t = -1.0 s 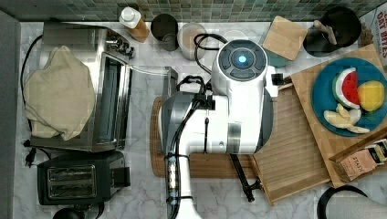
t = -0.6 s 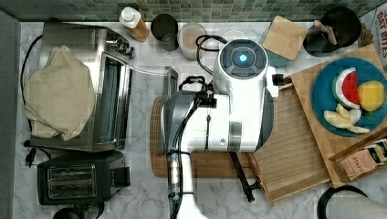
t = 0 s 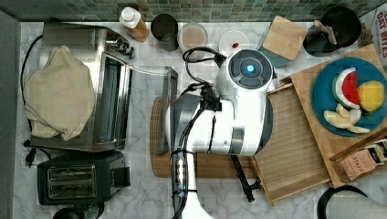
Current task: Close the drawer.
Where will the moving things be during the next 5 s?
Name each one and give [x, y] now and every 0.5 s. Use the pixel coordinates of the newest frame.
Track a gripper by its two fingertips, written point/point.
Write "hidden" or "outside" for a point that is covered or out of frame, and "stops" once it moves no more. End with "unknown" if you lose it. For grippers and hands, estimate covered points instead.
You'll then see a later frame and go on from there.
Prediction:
wooden drawer with black handle: [282, 143] [282, 143] [282, 143] [282, 143] [282, 143] [282, 143] [282, 143] [283, 143] [287, 142] [302, 135] [322, 127]
robot gripper: [236, 97]/[229, 96] [230, 108]/[224, 108] [223, 116]/[217, 119] [220, 126]/[215, 130] [219, 135]/[214, 140] [218, 142]/[214, 147] [217, 150]/[215, 155] [228, 153]/[227, 159] [235, 156]/[235, 161] [253, 152]/[253, 158] [276, 146]/[278, 151]

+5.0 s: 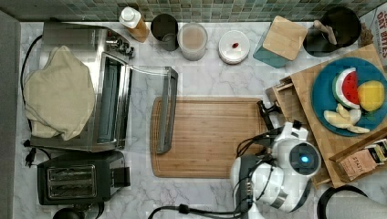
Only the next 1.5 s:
wooden drawer with black handle: [322, 127] [327, 125] [333, 123] [339, 120]
robot gripper: [276, 146]/[278, 151] [283, 146]/[285, 151] [290, 146]/[292, 151] [297, 146]/[299, 151]

